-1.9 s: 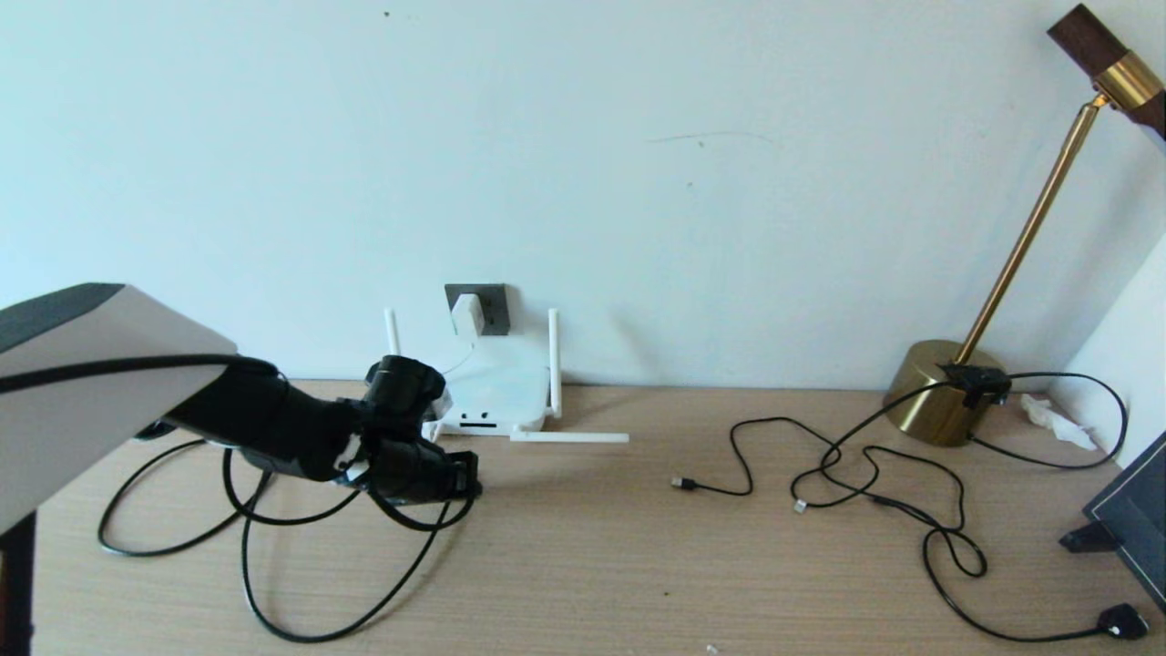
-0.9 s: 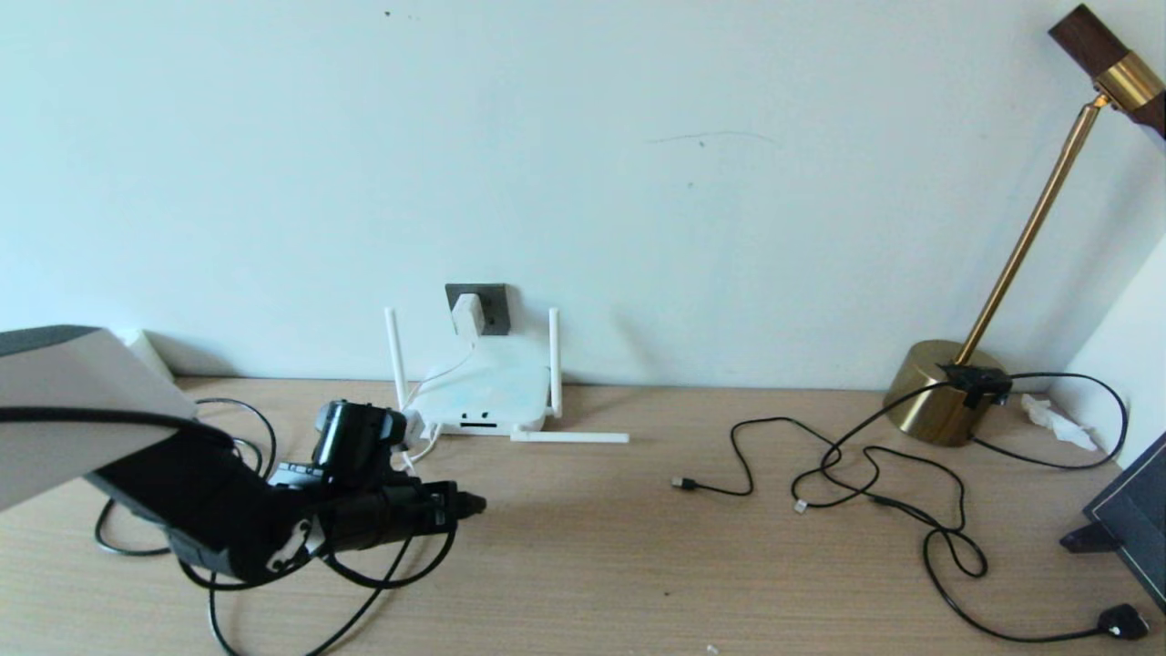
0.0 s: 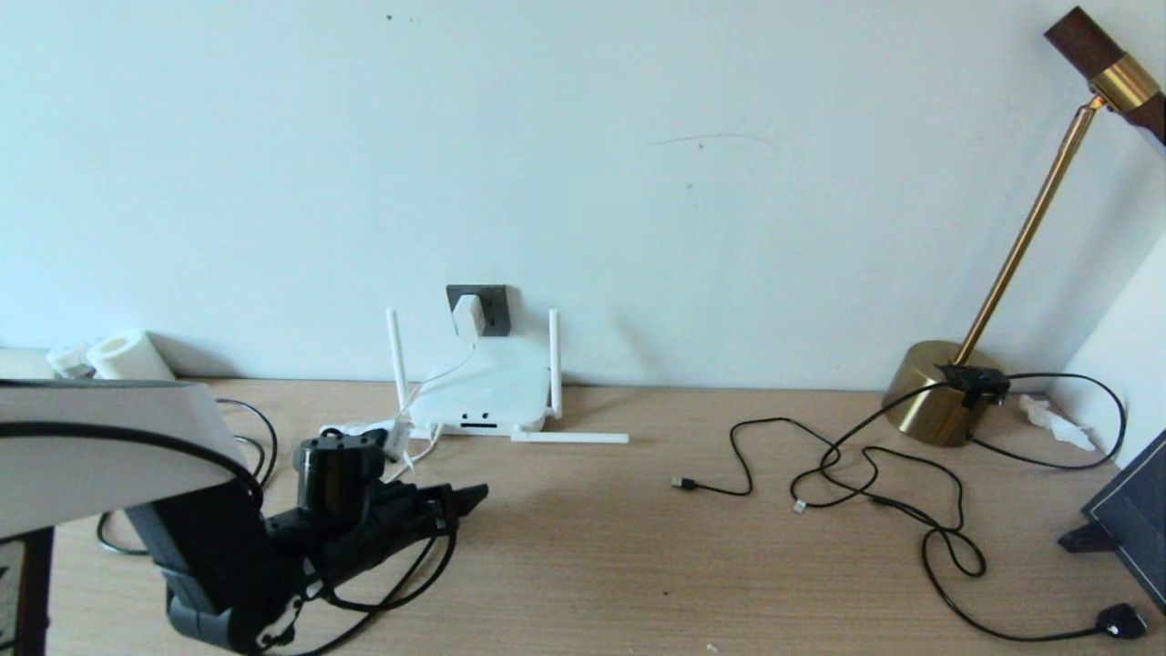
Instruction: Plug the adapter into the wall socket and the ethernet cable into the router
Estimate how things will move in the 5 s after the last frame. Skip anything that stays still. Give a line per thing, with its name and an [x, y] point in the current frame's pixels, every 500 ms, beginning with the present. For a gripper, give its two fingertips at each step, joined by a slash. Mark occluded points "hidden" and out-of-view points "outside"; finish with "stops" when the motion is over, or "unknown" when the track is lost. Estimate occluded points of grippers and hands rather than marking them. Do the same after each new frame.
robot's left gripper: [419, 518]/[478, 513] [389, 502]/[456, 519] [386, 508]/[456, 534] [391, 508]/[460, 539] [389, 524]/[458, 557] [387, 525]/[455, 556] [381, 518]/[449, 548] [387, 524]/[441, 547] [397, 533]/[430, 547] stops

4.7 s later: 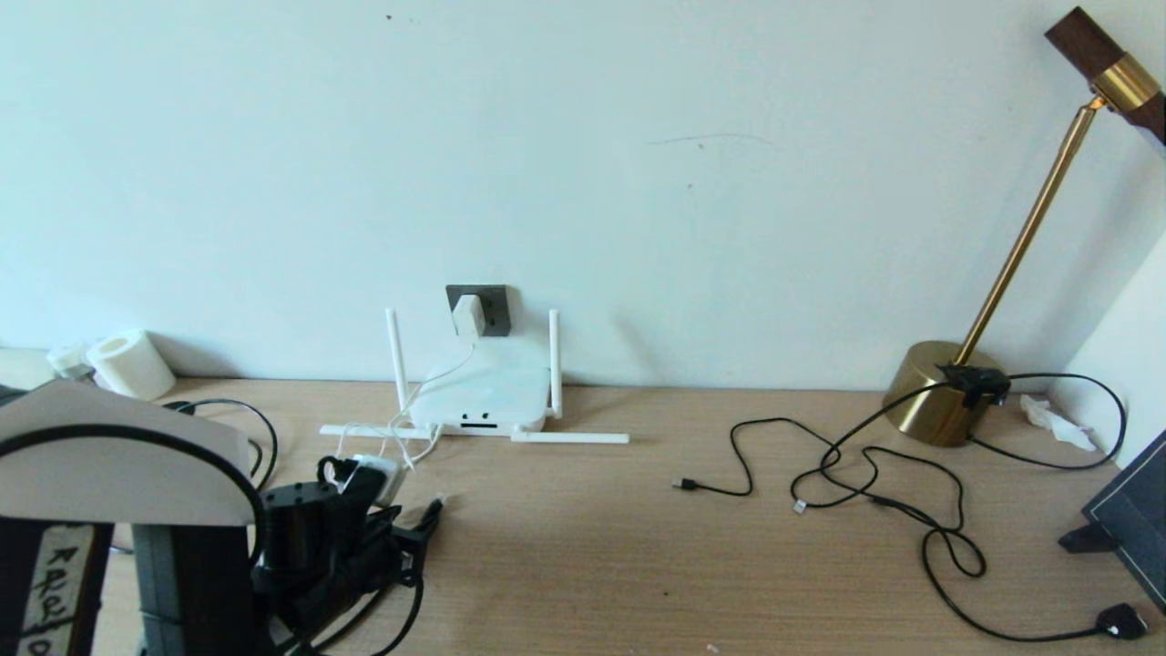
black ethernet cable: [251, 525] [251, 525] [251, 525] [248, 525] [239, 525] [221, 523] [207, 522] [200, 524] [199, 530] [203, 540] [243, 516]
robot's left gripper: [398, 537]/[430, 551] [396, 535]/[428, 550] [395, 532]/[426, 546] [408, 536]/[410, 538] [406, 529]/[408, 530] [400, 506]/[403, 506] [383, 506]/[386, 505] [384, 506]/[387, 504] [386, 522]/[389, 522] [357, 651]/[357, 649] [401, 501]/[401, 499]

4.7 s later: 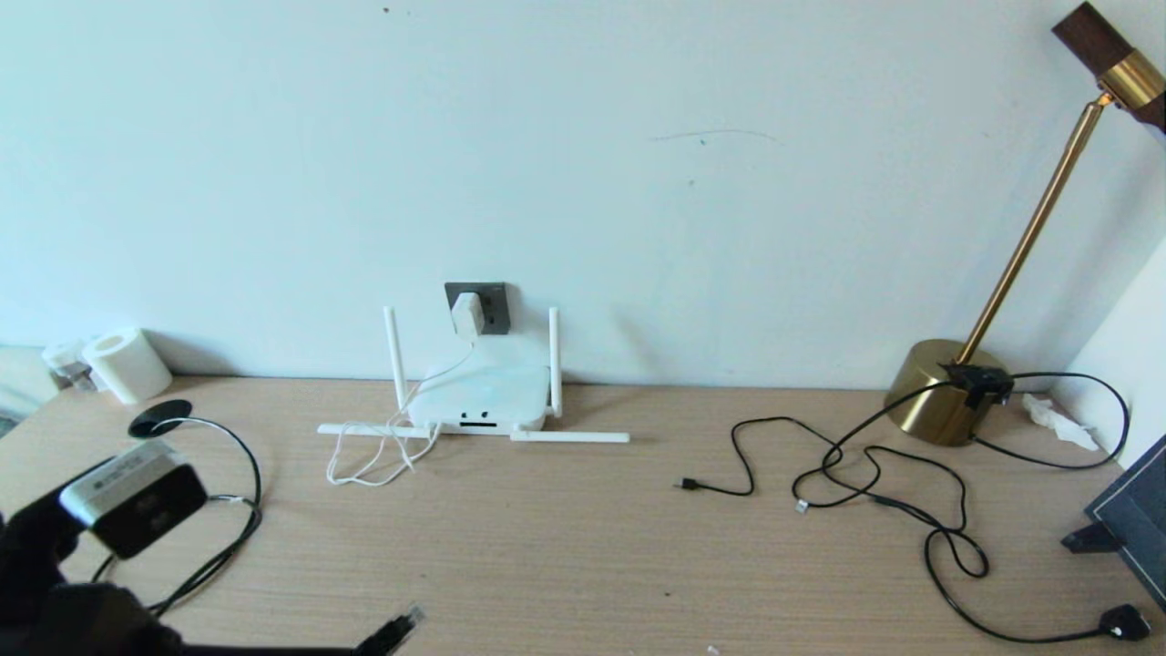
black ethernet cable: [204, 543] [263, 502] [317, 477] [358, 466] [364, 466] [357, 466] stops
robot's left gripper: [352, 641]/[352, 639] [458, 427]/[459, 426] [599, 388]/[602, 391] [713, 424]/[715, 429] [797, 431]/[800, 437] [854, 495]/[857, 503] [922, 505]/[924, 514] [997, 526]/[1000, 536] [991, 538]/[994, 547] [971, 551]/[974, 560] [965, 551]/[967, 561]
robot's right gripper: outside outside outside outside [1131, 533]/[1110, 522] [1083, 479]/[978, 495] [1032, 495]/[942, 510] [999, 492]/[943, 503] [987, 507]/[977, 508] [1006, 509]/[1004, 510] [1033, 515]/[978, 522]

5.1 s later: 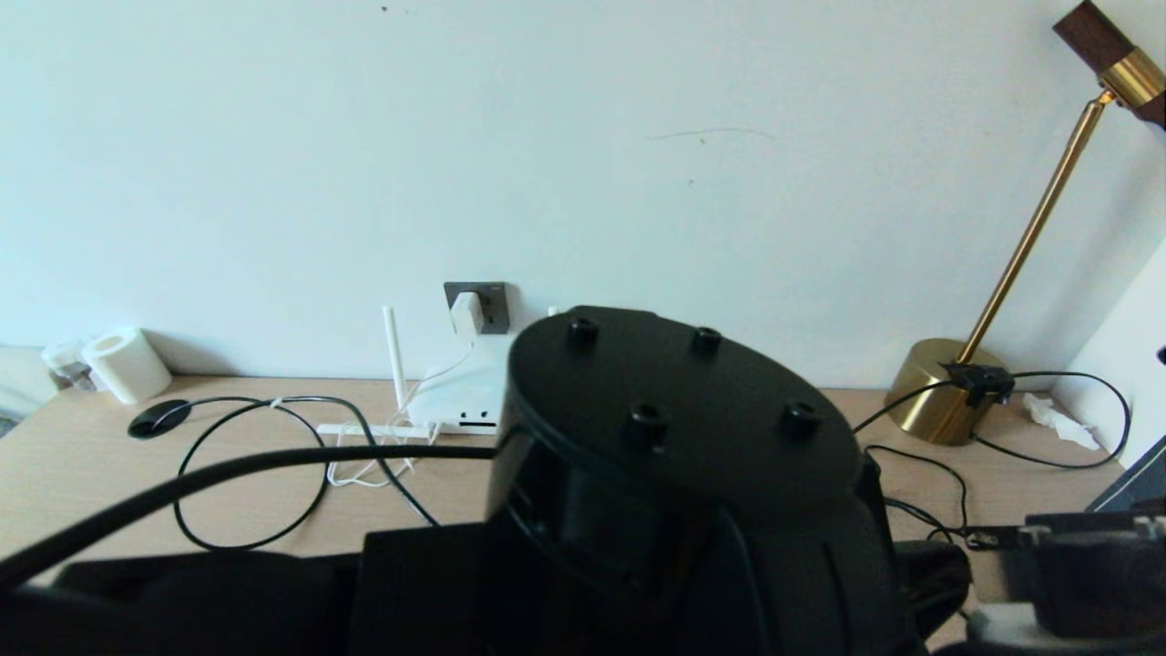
black ethernet cable: [355, 470] [355, 470] [355, 470] [355, 470] [355, 470] [353, 471] [352, 474] [361, 474] [396, 471] [423, 470] [431, 472]
robot's left gripper: [963, 553]/[965, 562] [946, 552]/[948, 562] [948, 550]/[951, 559] [948, 546]/[950, 556] [950, 551]/[952, 560] [953, 556]/[955, 566] [952, 525]/[973, 621] [937, 463]/outside [975, 366]/[955, 610] [996, 349]/[937, 579] [1035, 301]/[958, 540]
robot's right gripper: [1037, 517]/[973, 526] [1014, 531]/[990, 534] [995, 547]/[993, 547] [1023, 557]/[965, 558] [1032, 579]/[965, 575] [991, 575]/[986, 575] [990, 578]/[985, 578] [1001, 557]/[996, 559] [1007, 489]/[1003, 496] [1005, 434]/[1001, 443] [1026, 439]/[1021, 449]

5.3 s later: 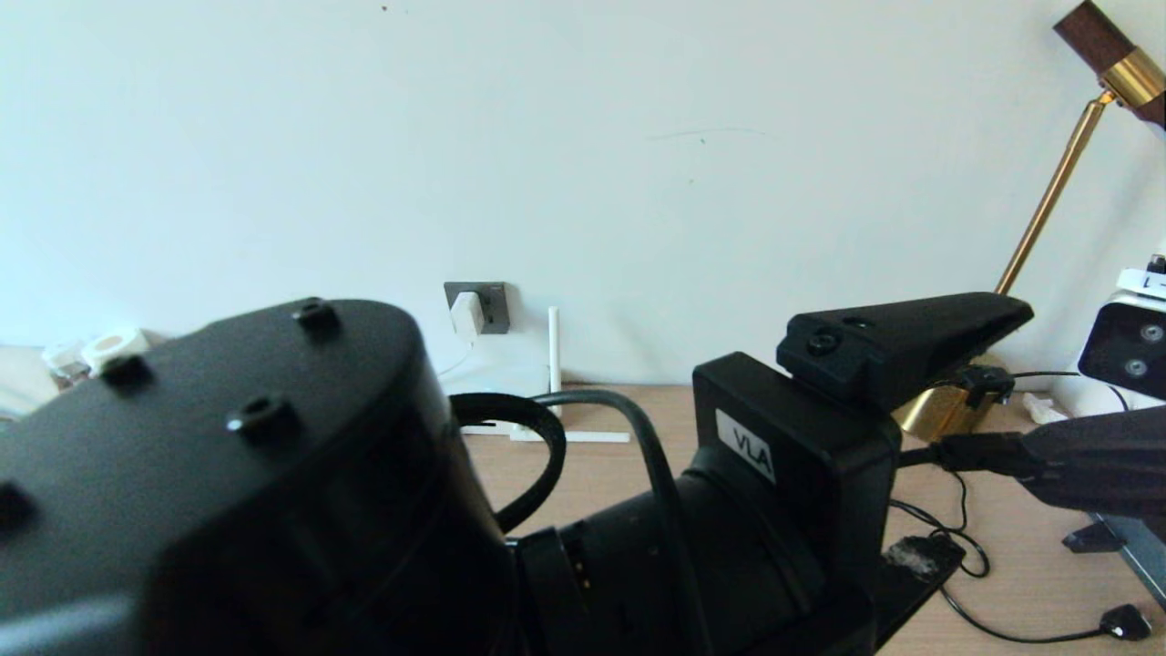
black ethernet cable: [434, 474] [434, 477] [434, 477] [434, 477] [434, 479] [434, 488] [434, 498] [419, 514] [350, 515] [311, 522] [272, 528]
robot's left gripper: [1039, 298]/[960, 539] [1013, 290]/[944, 526] [1021, 337]/[980, 471] [1023, 411]/[1017, 428] [1025, 416]/[1019, 434] [1006, 428]/[1001, 446] [945, 500]/[954, 522] [997, 582]/[1022, 605] [702, 447]/[713, 450] [460, 453]/[466, 452] [437, 466]/[443, 466]
robot's right gripper: [1034, 445]/[1030, 455] [1046, 449]/[1042, 460] [1044, 456]/[1039, 466] [1041, 456]/[1037, 466] [1039, 461]/[1035, 471] [1073, 405]/[1013, 528] [1131, 316]/[1026, 490] outside/[1042, 508] [1148, 398]/[1040, 513] outside outside

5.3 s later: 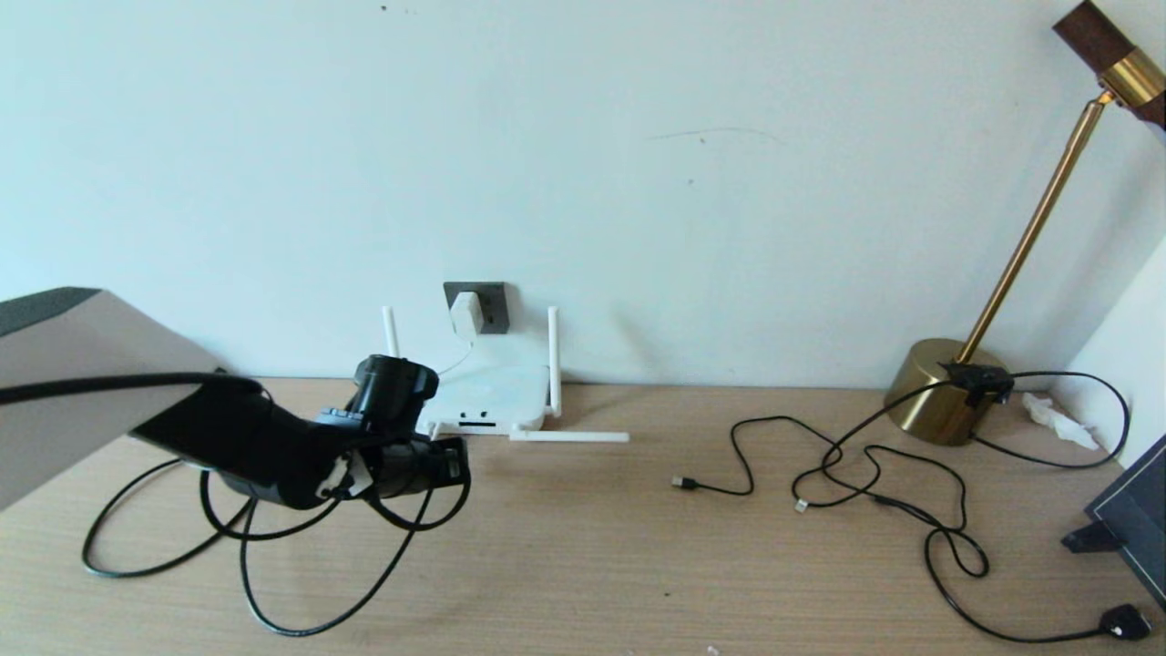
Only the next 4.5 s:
black ethernet cable: [251, 532] [255, 523] [258, 516] [262, 511] stops
robot's left gripper: [444, 467]/[449, 466] [453, 459]/[458, 458] [459, 443]/[465, 442] [458, 442]/[463, 441] [460, 435]/[465, 434] [456, 446]/[461, 445] [454, 446]/[459, 445] [455, 439]/[460, 438] stops

